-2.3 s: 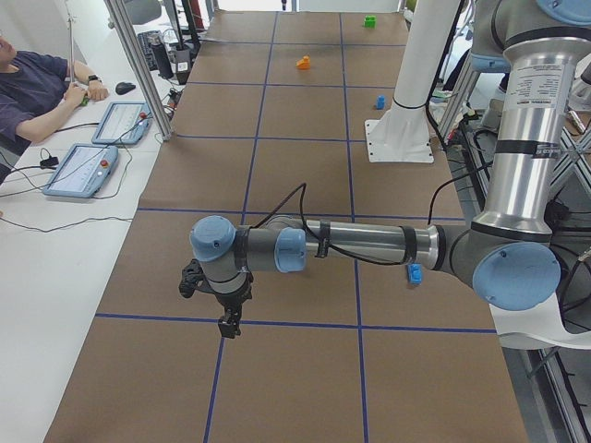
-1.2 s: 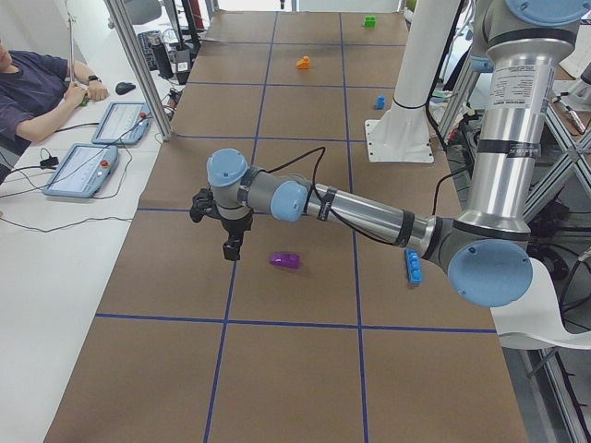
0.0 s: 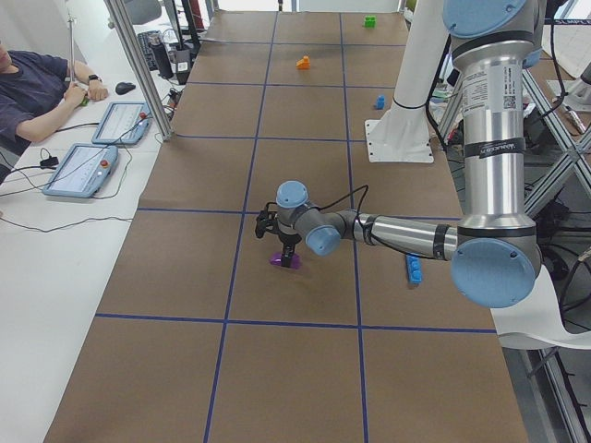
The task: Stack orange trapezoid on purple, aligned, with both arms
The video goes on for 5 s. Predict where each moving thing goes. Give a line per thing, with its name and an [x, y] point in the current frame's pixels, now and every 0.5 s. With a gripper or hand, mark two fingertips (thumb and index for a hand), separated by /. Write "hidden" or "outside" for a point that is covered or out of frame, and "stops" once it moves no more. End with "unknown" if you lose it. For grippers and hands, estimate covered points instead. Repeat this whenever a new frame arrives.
purple trapezoid block: [285, 260] [285, 255] [277, 222] [264, 170] [268, 145] [271, 131] stops
hand on the right: [89, 95]/[94, 100] [89, 95]/[94, 100] [89, 95]/[94, 100] [89, 95]/[94, 100] [89, 95]/[94, 100] [89, 95]/[94, 100] [89, 95]/[94, 100] [89, 95]/[94, 100] [89, 95]/[94, 100] [65, 74]/[66, 75] [40, 52]/[36, 48]
robot's left gripper: [287, 265]/[292, 243] [288, 263]/[291, 253] [283, 233]/[285, 225] [265, 172]/[268, 166] [267, 137]/[271, 132] [274, 133]/[277, 129] [273, 135]/[280, 127] [261, 132]/[271, 120] stops
robot's right gripper: [281, 14]/[282, 9] [280, 15]/[281, 10] [281, 16]/[281, 11] [281, 17]/[281, 11] [281, 19]/[281, 14] [282, 26]/[282, 21] [281, 35]/[281, 29] [286, 55]/[287, 47] [298, 65]/[298, 56] [305, 67]/[305, 58] [306, 70]/[306, 63]

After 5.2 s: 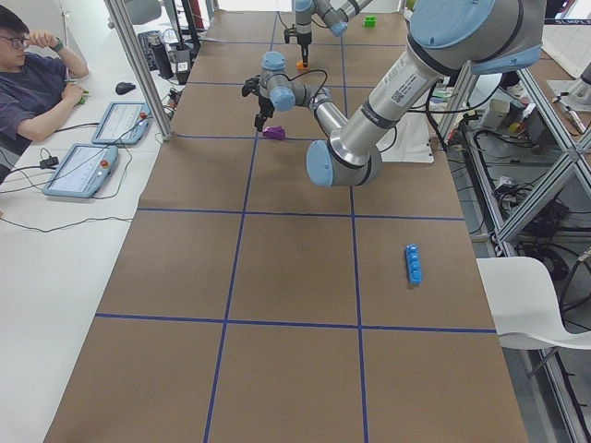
orange trapezoid block: [303, 63] [296, 73] [288, 83] [281, 94] [280, 105] [279, 116] [278, 122] stops
robot's left gripper: [260, 131]/[270, 118] [256, 142]/[267, 129] [249, 180]/[262, 165] [241, 210]/[256, 193] [239, 220]/[254, 204] [239, 221]/[254, 205] stops
robot's right gripper: [306, 70]/[306, 66] [298, 70]/[298, 67] [281, 73]/[282, 70] [283, 103]/[286, 99] [281, 122]/[285, 117] [279, 125]/[283, 121] [278, 127]/[282, 123] [277, 129]/[281, 124] stops

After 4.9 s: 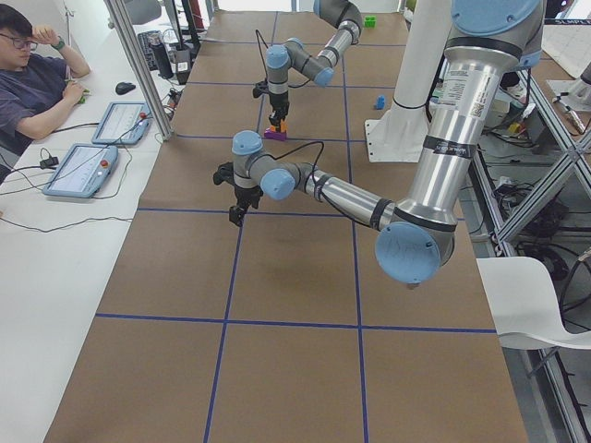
robot's left gripper: [239, 225]/[254, 209] [239, 226]/[254, 210] [239, 226]/[254, 210] [239, 226]/[254, 210] [239, 225]/[254, 209] [229, 229]/[245, 211] [223, 269]/[239, 245] [230, 311]/[245, 281] [225, 325]/[241, 295] [228, 333]/[243, 302] [232, 324]/[244, 293]
robot's right gripper: [279, 132]/[282, 128] [280, 133]/[283, 129] [282, 135]/[285, 131] [280, 135]/[285, 129] [271, 128]/[280, 118] [256, 89]/[263, 80] [258, 50]/[261, 42] [273, 27]/[274, 21] [276, 25]/[277, 18] [279, 17]/[282, 11] [288, 15]/[290, 10]

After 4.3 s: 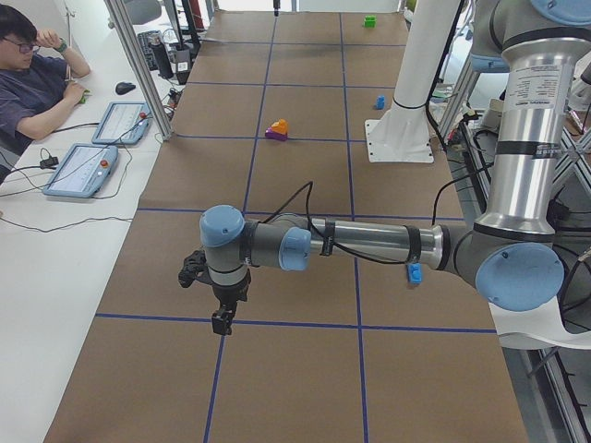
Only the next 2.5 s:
robot's left gripper: [228, 332]/[243, 301] [230, 328]/[244, 298] [237, 319]/[247, 287] stops
robot's right gripper: [277, 19]/[279, 13] [286, 16]/[288, 11] [289, 14]/[291, 9] [291, 9]/[293, 4] stops

